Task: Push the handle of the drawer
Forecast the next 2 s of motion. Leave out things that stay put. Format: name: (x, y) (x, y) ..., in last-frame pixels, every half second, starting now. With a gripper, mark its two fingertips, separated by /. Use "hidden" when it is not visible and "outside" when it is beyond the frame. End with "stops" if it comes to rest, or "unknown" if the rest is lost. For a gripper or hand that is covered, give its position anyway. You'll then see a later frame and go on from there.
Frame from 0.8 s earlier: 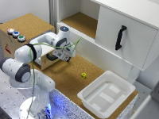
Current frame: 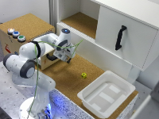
wooden drawer with black handle: (42, 51) (40, 49) (35, 46) (33, 44) (31, 43)
gripper: (65, 55)/(65, 55) (62, 53)/(62, 53) (57, 49)/(57, 49) (53, 45)/(53, 45) (52, 43)/(52, 43)

